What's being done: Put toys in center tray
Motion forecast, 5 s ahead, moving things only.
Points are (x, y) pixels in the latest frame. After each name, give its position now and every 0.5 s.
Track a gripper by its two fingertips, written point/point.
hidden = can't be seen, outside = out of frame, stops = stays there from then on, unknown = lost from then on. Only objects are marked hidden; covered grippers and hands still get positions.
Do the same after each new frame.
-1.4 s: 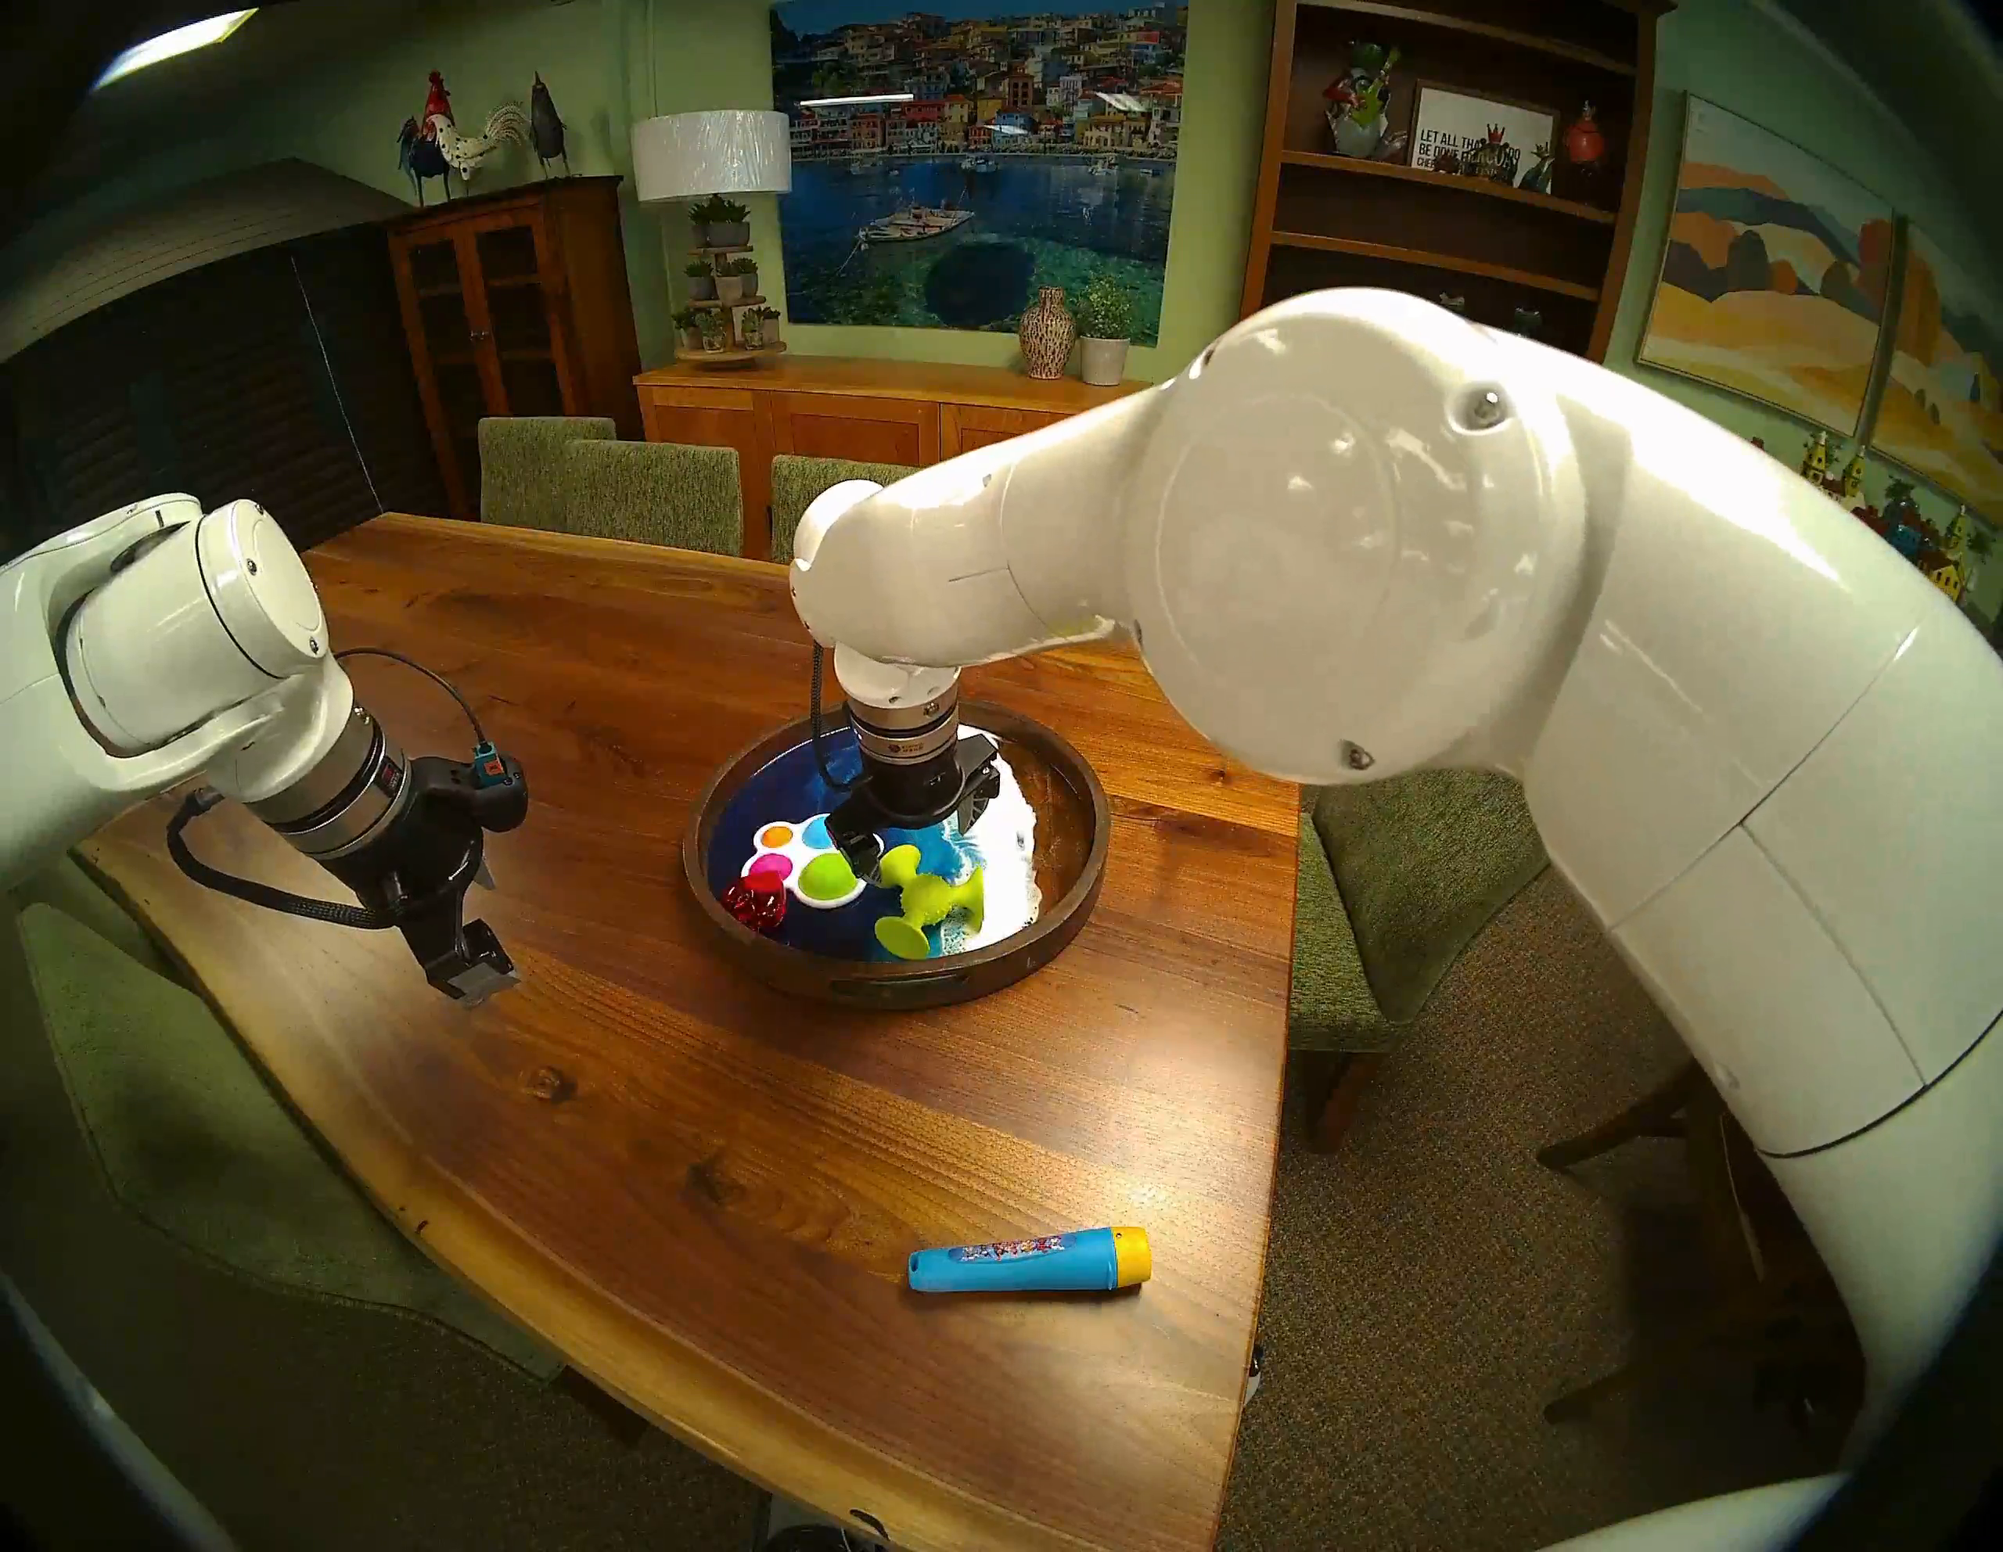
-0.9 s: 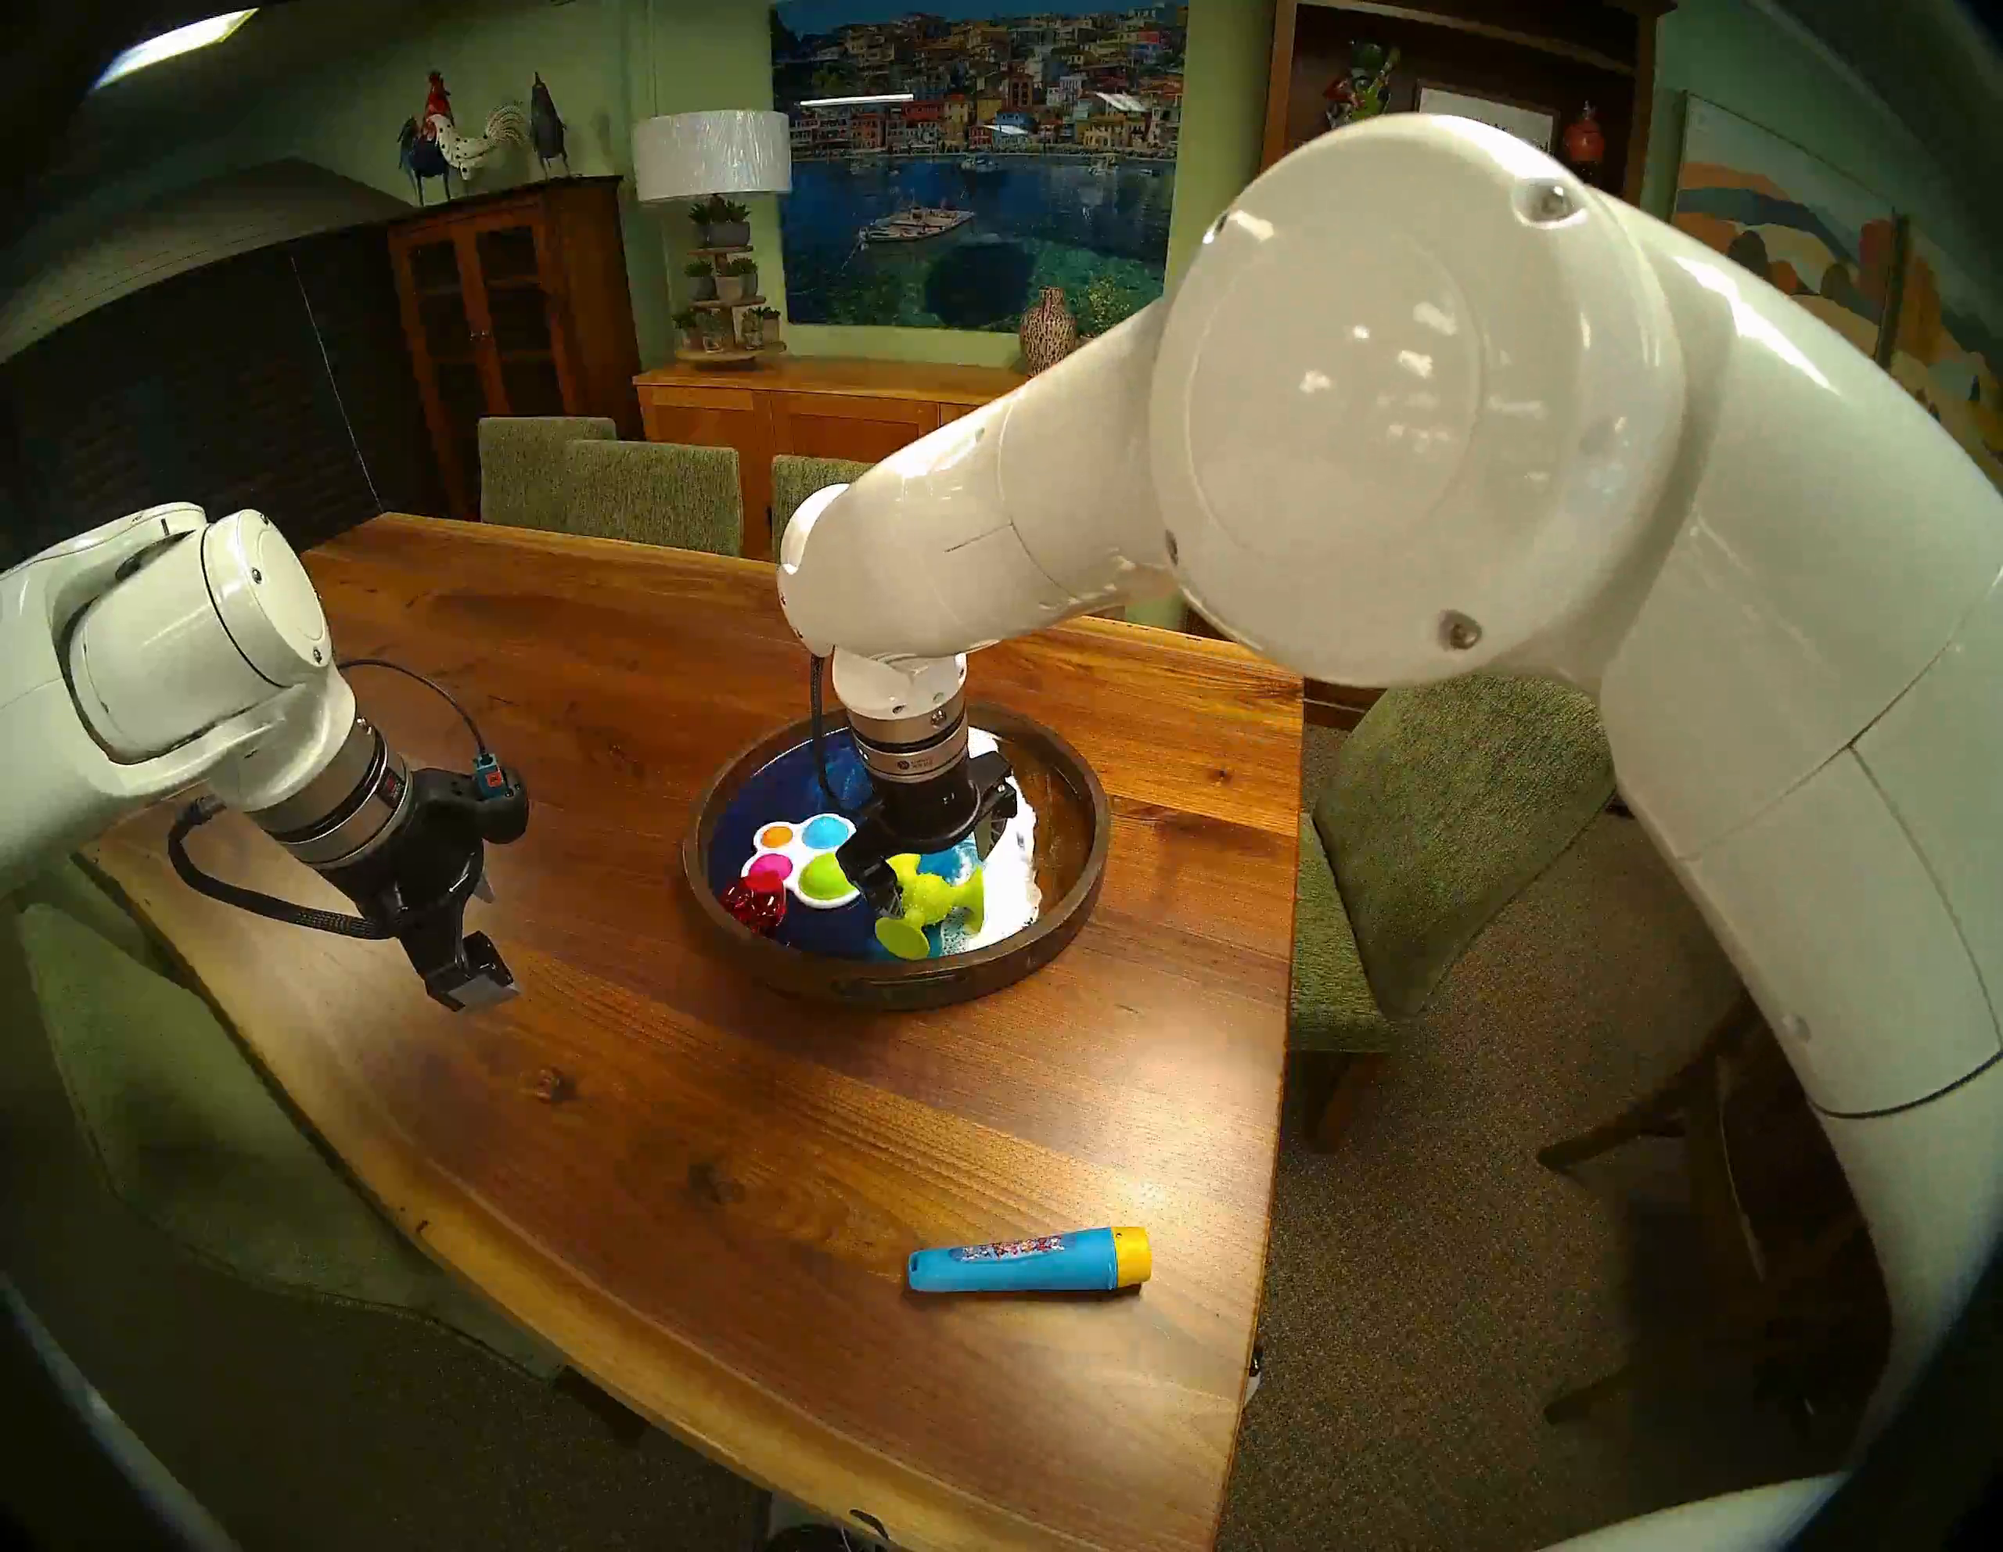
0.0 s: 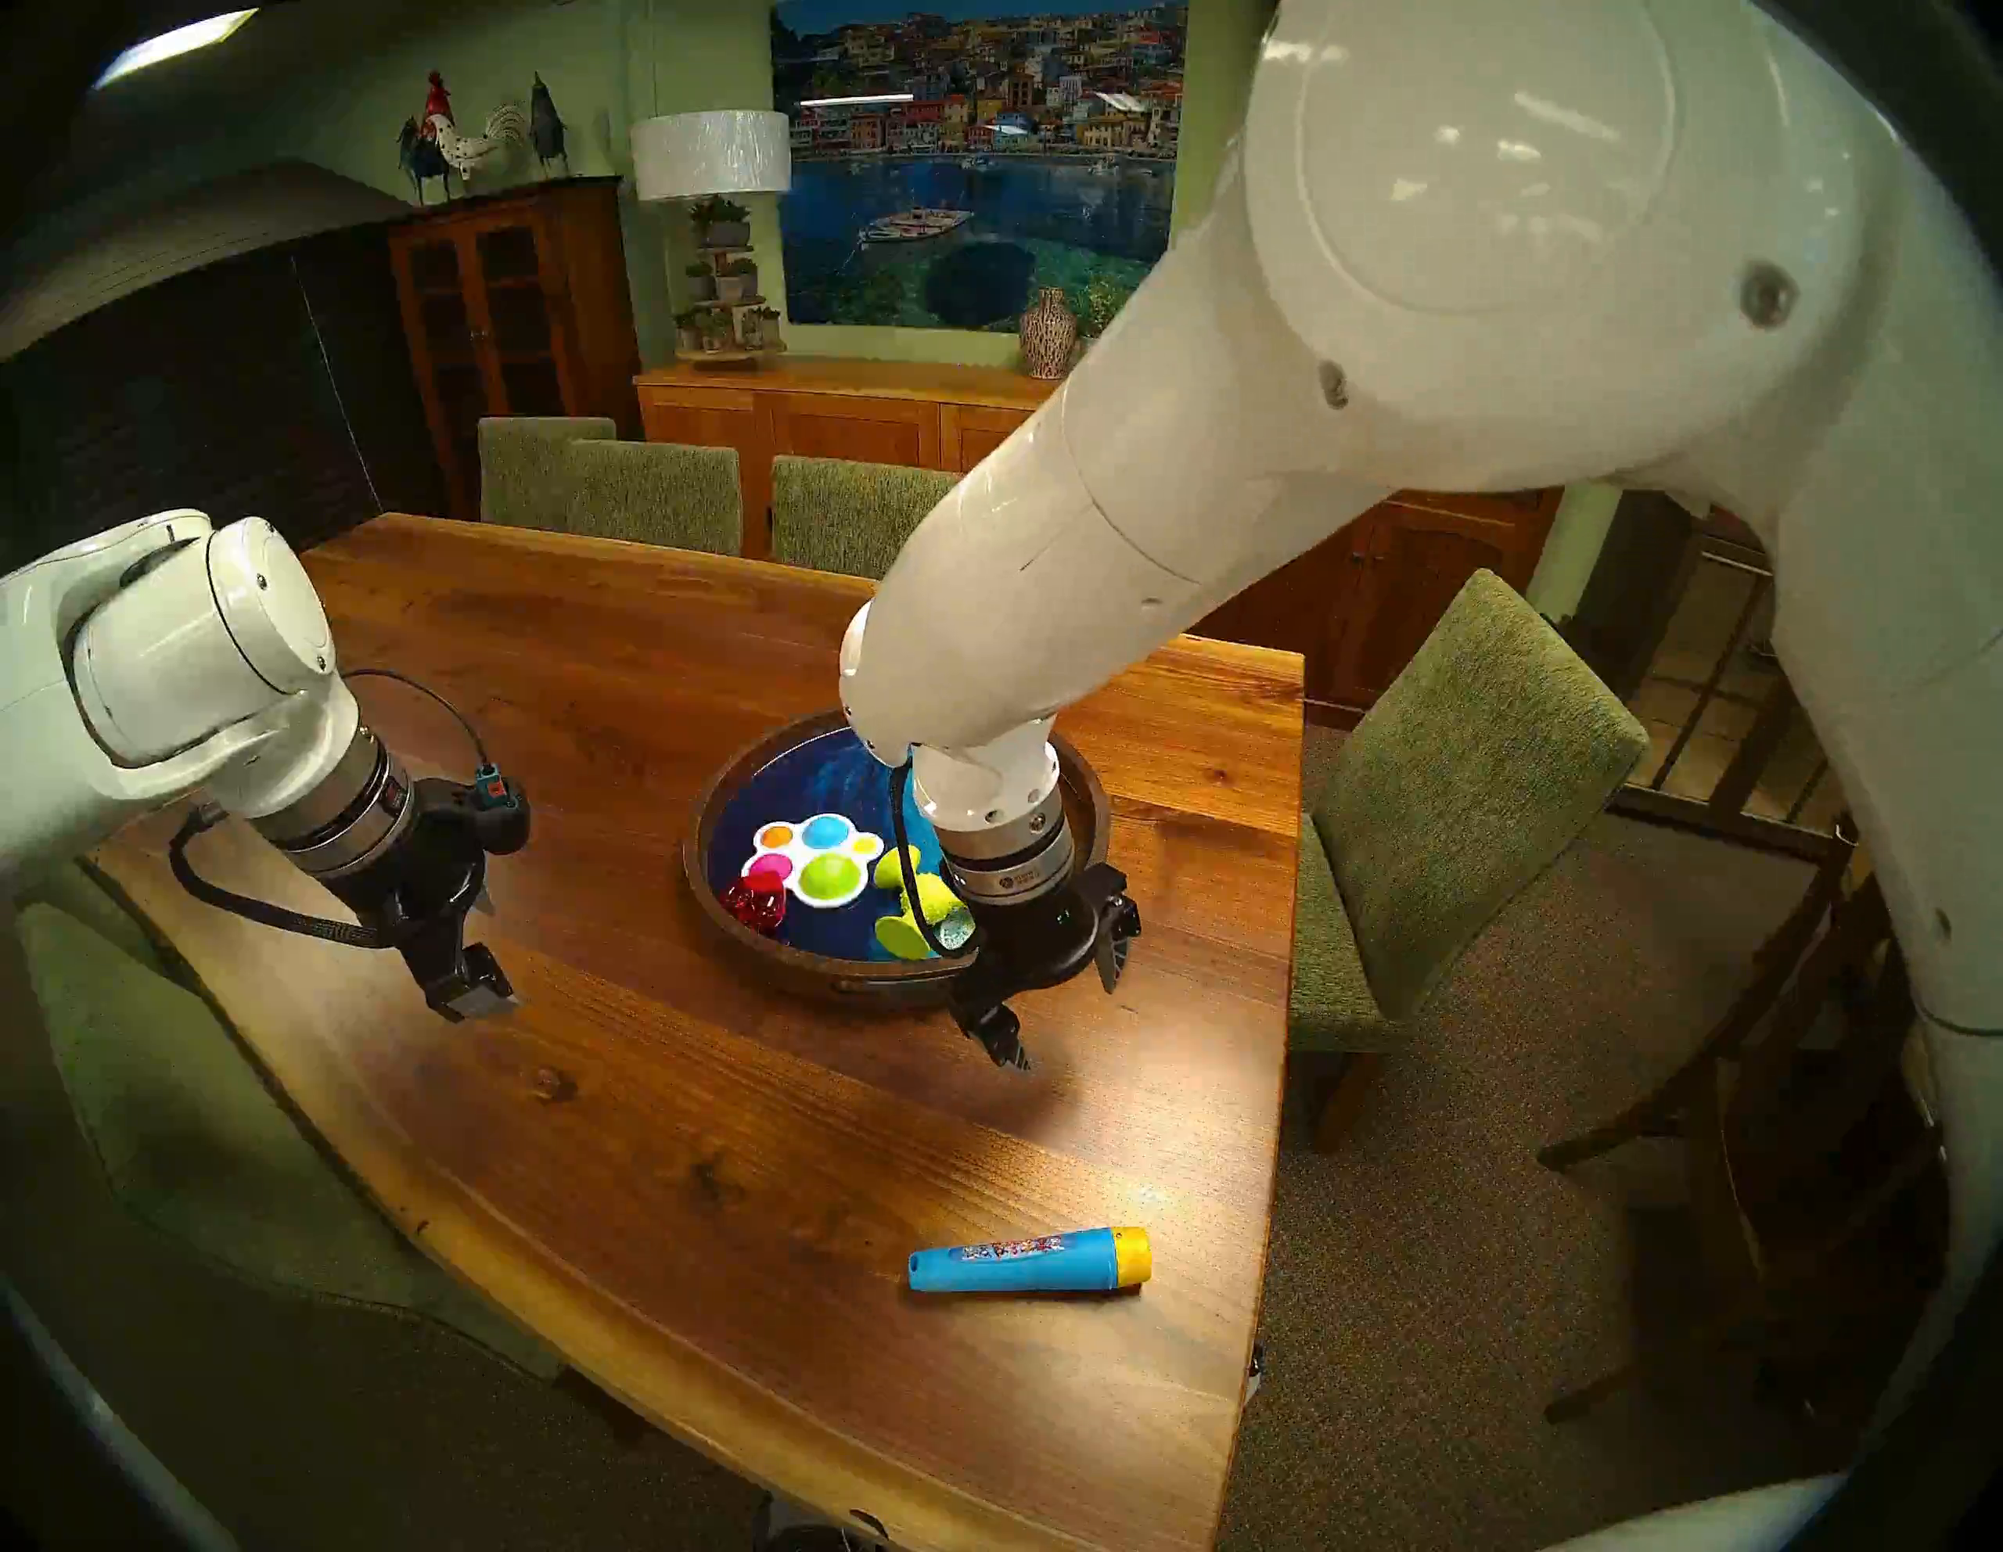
blue and yellow toy flashlight: (1030, 1261) (1030, 1261) (1030, 1261) (1030, 1261) (1030, 1261) (1030, 1261) (1030, 1261) (1031, 1261) (1038, 1235) (1046, 1104) (1055, 973)
robot's left gripper: (466, 888)/(490, 980) (463, 884)/(486, 977) (454, 882)/(476, 976) (426, 912)/(444, 1007) (385, 942)/(398, 1042) (374, 950)/(378, 1051) (360, 961)/(356, 1066) (356, 933)/(357, 1040) (356, 906)/(360, 1011) stops
robot's right gripper: (1099, 963)/(1021, 1037) (1080, 1020)/(996, 1101) (1084, 1071)/(1008, 1170) (1059, 1104)/(995, 1219) (1074, 1111)/(1016, 1222) (1059, 1114)/(1004, 1223) (1046, 1132)/(996, 1246) (1027, 1166)/(984, 1283) (1005, 1226)/(1001, 1238) (1018, 1136)/(1012, 1150) (1029, 934)/(1023, 946)

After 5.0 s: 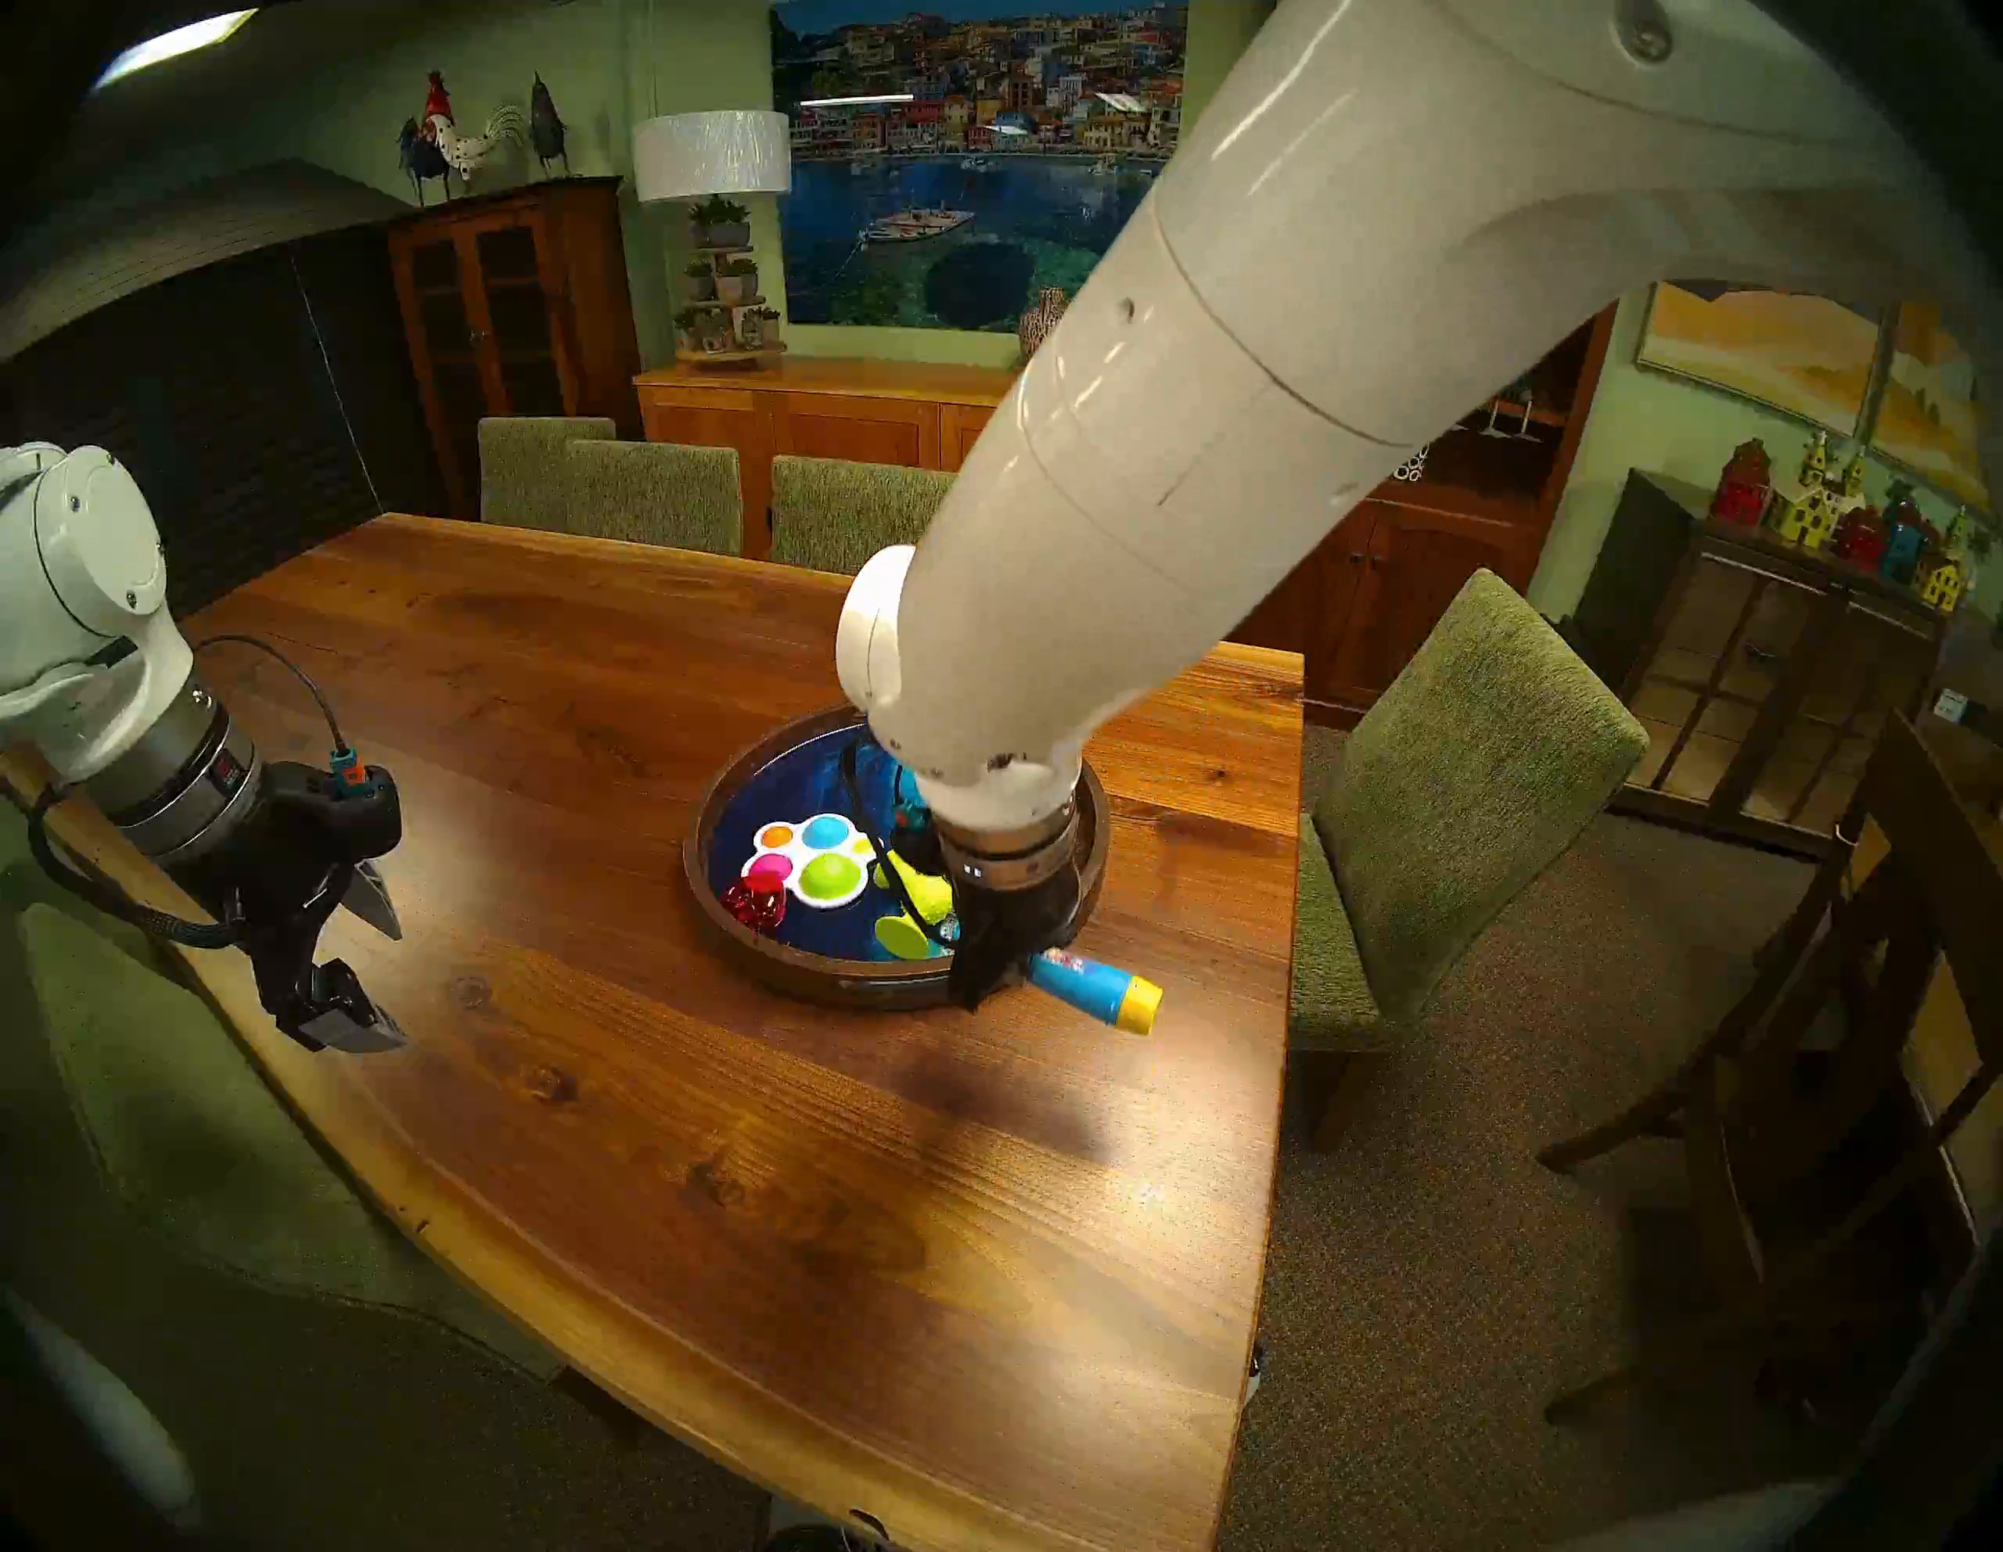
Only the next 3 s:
blue and yellow toy flashlight: (1055, 973) (1040, 903) (1023, 862) (1009, 844) stops
robot's left gripper: (360, 905)/(363, 1008) (371, 903)/(377, 1005) (382, 904)/(391, 1005) (381, 897)/(392, 996) (380, 892)/(393, 989) stops
robot's right gripper: (1029, 934)/(1023, 946) (1014, 868)/(1007, 879) (994, 821)/(988, 831) (977, 808)/(971, 817) (968, 820)/(962, 829) (999, 778)/(955, 843) (1021, 757)/(973, 819)

